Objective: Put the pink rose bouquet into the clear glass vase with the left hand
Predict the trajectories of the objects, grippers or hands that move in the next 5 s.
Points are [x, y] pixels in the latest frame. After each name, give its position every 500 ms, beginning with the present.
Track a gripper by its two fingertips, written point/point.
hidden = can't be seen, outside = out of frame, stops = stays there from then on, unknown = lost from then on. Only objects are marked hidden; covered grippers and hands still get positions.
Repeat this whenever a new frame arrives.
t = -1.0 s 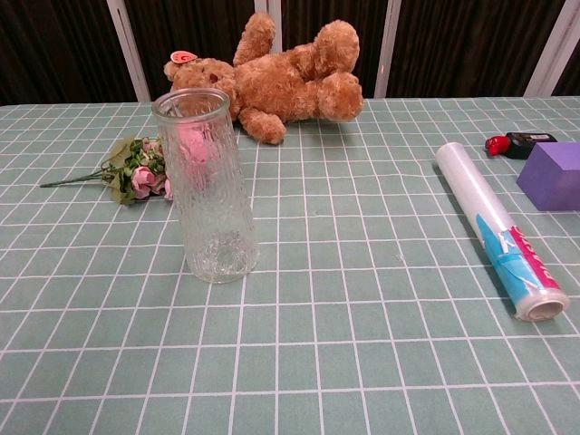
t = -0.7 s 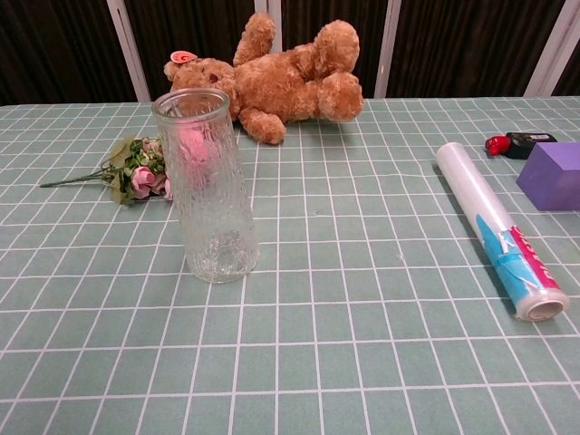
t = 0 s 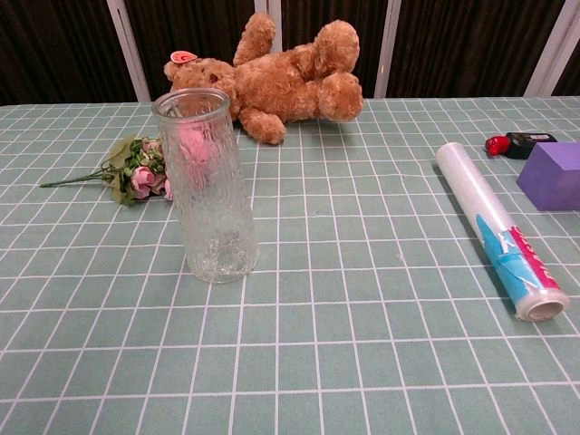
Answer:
pink rose bouquet: [148, 167] [148, 167] [148, 167] [148, 167] [148, 167] [150, 167] [150, 161] [127, 102] [85, 17] [100, 8] [145, 12]
left robot gripper: outside outside [63, 160]/[88, 83] [116, 192]/[139, 120] [132, 201]/[152, 130] [142, 202]/[160, 140] [143, 188]/[150, 158] [127, 141]/[130, 113] outside outside outside

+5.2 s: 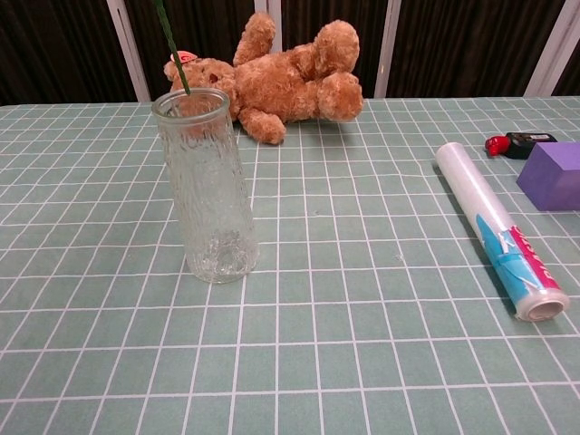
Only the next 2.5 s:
pink rose bouquet: [163, 14] [159, 23] [174, 50] [203, 62] stops
left robot gripper: outside outside [170, 11]/[163, 3] [185, 48]/[172, 27] [65, 24]/[56, 5] outside

